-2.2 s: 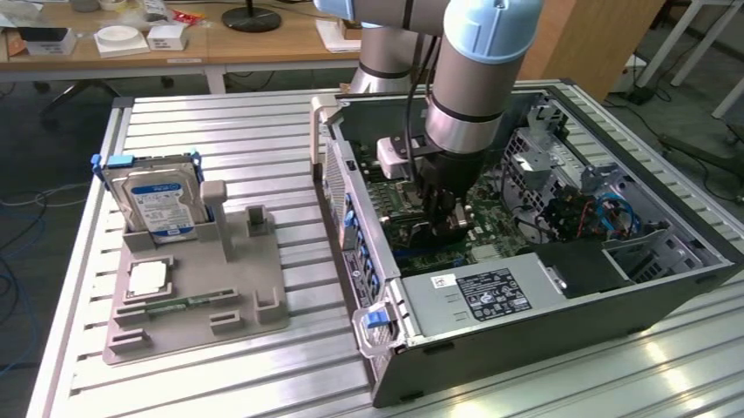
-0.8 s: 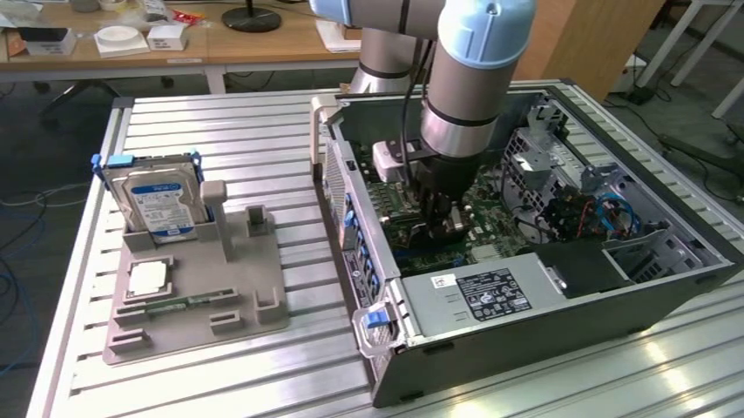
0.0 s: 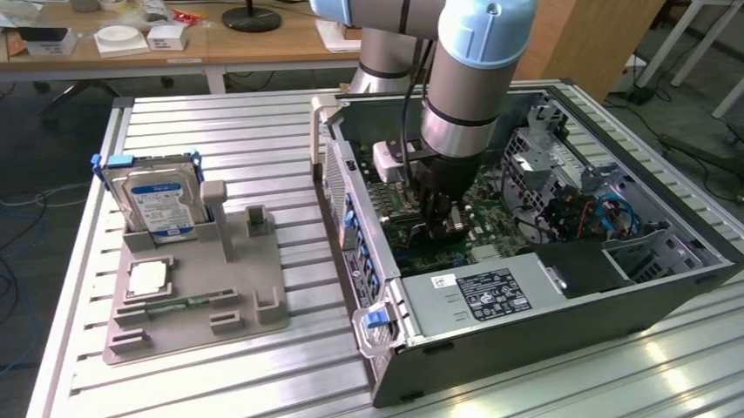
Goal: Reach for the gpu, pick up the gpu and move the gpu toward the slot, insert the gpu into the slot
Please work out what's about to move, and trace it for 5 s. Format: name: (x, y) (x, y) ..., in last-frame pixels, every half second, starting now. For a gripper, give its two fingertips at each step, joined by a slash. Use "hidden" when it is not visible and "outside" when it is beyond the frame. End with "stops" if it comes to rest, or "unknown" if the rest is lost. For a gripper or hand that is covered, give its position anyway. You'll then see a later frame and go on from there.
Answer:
gripper: (425, 234)/(429, 243) (425, 234)/(429, 243) (425, 234)/(429, 243) (425, 234)/(429, 243) (424, 230)/(431, 246) (424, 228)/(431, 244) (425, 225)/(433, 241) (426, 222)/(434, 238) (427, 219)/(435, 235) stops

